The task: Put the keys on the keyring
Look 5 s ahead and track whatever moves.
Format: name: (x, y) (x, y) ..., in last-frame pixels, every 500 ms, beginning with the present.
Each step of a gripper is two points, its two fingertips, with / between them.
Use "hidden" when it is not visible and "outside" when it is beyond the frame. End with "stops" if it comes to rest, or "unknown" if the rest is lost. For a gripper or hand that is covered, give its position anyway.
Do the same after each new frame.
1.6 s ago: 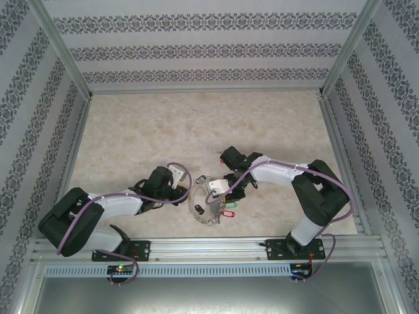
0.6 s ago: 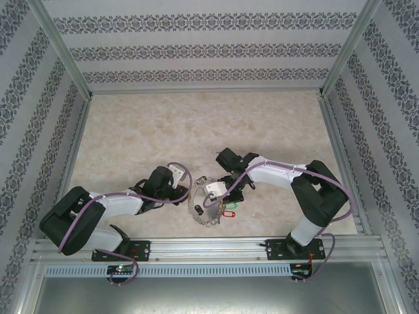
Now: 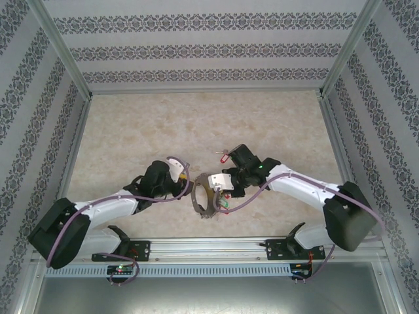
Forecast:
large metal keyring: (206, 195) (211, 190) (216, 186) (219, 184) (219, 184) (220, 184) (216, 182) (217, 182) (218, 183) (219, 184) (219, 189)
robot's left gripper: (188, 179)/(193, 183) (202, 173)/(206, 181) (211, 170)/(215, 180) (218, 170)/(219, 178) (219, 173)/(220, 179) (217, 177)/(218, 177) (215, 178)/(215, 178) (214, 177)/(215, 177) (218, 174)/(218, 175) (218, 173)/(219, 178) (216, 181)/(217, 187)
robot's right gripper: (220, 190)/(220, 190) (221, 178)/(221, 177) (221, 174)/(221, 174) (220, 175)/(220, 175) (219, 174)/(219, 174) (218, 176)/(218, 176) (222, 177)/(222, 170) (223, 175)/(224, 168) (218, 180)/(218, 173) (220, 178)/(220, 178) (223, 183)/(223, 183)

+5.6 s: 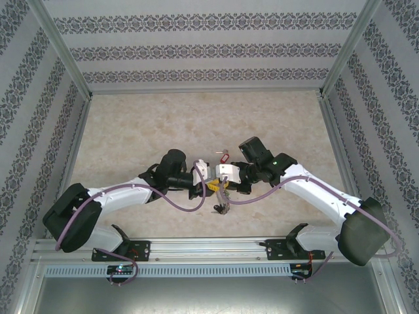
large metal keyring: (221, 190) (221, 190) (221, 190) (218, 188) (203, 180) (195, 178) (196, 182) (196, 182) (197, 182) stops
robot's left gripper: (219, 183)/(219, 189) (221, 181)/(221, 185) (223, 182)/(223, 183) (220, 182)/(220, 182) (209, 170)/(209, 170) (193, 171)/(193, 171) (195, 176)/(195, 177) (196, 175)/(196, 175) (197, 176)/(197, 176) (199, 175)/(199, 175) (199, 174)/(199, 179)
robot's right gripper: (224, 185)/(224, 185) (224, 185)/(224, 184) (224, 183)/(224, 183) (224, 186)/(224, 179) (230, 177)/(233, 168) (217, 171)/(221, 161) (206, 174)/(207, 164) (200, 182)/(199, 173) (199, 181)/(198, 176) (199, 176)/(199, 176) (202, 177)/(202, 177)

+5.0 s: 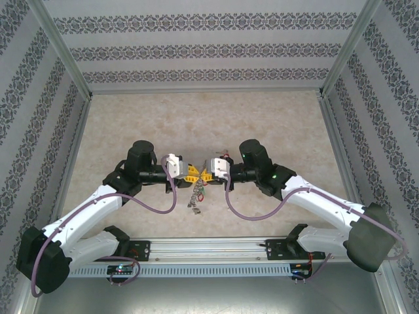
large metal keyring: (199, 183) (201, 183) (203, 183) (200, 183) (199, 181) (189, 176) (157, 161) (146, 156) (140, 155) (135, 153) (136, 152)
robot's left gripper: (199, 174)/(199, 179) (199, 176)/(199, 179) (200, 175)/(200, 176) (201, 175)/(201, 175) (198, 173)/(198, 173) (185, 168)/(185, 168) (146, 150)/(146, 150) (128, 145)/(129, 145) (122, 144)/(123, 145) stops
robot's right gripper: (202, 177)/(202, 177) (202, 177)/(202, 176) (203, 177)/(203, 176) (203, 175)/(203, 175) (203, 179)/(203, 173) (204, 173)/(209, 161) (193, 157)/(201, 155) (173, 173)/(179, 168) stops

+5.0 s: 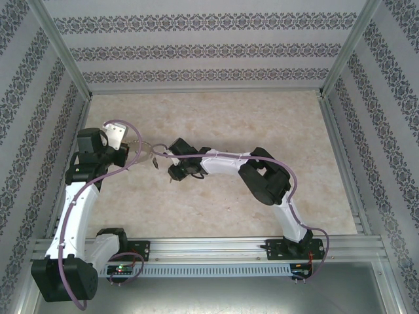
large metal keyring: (136, 152) (136, 153) (141, 154) (161, 163) (182, 171) (182, 175) (177, 178) stops
key with yellow tag: (175, 173) (174, 175) (177, 176) (195, 180) (212, 184) (220, 186) stops
robot's left gripper: (124, 144)/(124, 144) (125, 144)/(125, 144) (132, 144)/(132, 144) (166, 152)/(166, 152) (182, 164)/(182, 164) (178, 171)/(178, 172) (176, 174)/(177, 174) stops
robot's right gripper: (173, 173)/(177, 171) (176, 176)/(178, 174) (180, 174)/(180, 174) (200, 164)/(200, 164) (214, 172)/(214, 172) (223, 184)/(223, 184) (225, 181)/(227, 175) (225, 182)/(226, 175) (224, 184)/(224, 177) (226, 185)/(226, 177) (228, 189)/(228, 181)

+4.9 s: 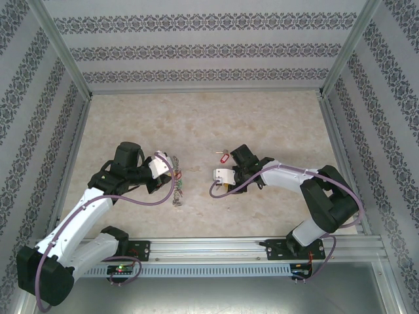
large metal keyring: (176, 180) (175, 180) (175, 180) (175, 179) (175, 179) (176, 179) (176, 179) (181, 180) (193, 179) (210, 177) (212, 175)
key with yellow tag: (223, 186) (223, 184) (223, 184) (222, 184) (221, 184) (221, 184) (220, 184) (224, 175) (223, 171) (218, 171) (216, 170)
robot's left gripper: (174, 174)/(174, 174) (174, 173)/(174, 174) (174, 173)/(174, 174) (173, 173)/(174, 173) (173, 173)/(174, 174) (173, 173)/(173, 173) (173, 173)/(173, 173) (175, 174)/(175, 174) (193, 171)/(193, 171) (207, 169)/(207, 170) (211, 168)/(211, 168)
robot's right gripper: (228, 189)/(228, 180) (227, 189)/(227, 182) (224, 185)/(224, 179) (226, 185)/(226, 183) (225, 187)/(226, 181) (225, 186)/(226, 183) (225, 184)/(225, 183) (226, 175)/(226, 175) (224, 171)/(224, 171) (218, 173)/(218, 173) (215, 171)/(215, 171)

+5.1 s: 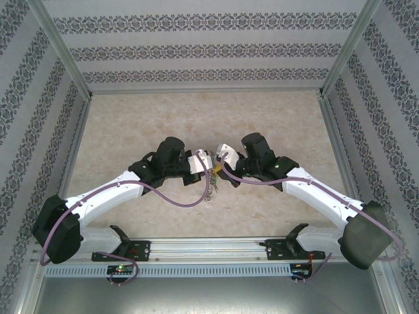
robot's right gripper: (215, 171)/(215, 171) (215, 169)/(215, 168) (215, 165)/(215, 165) stops

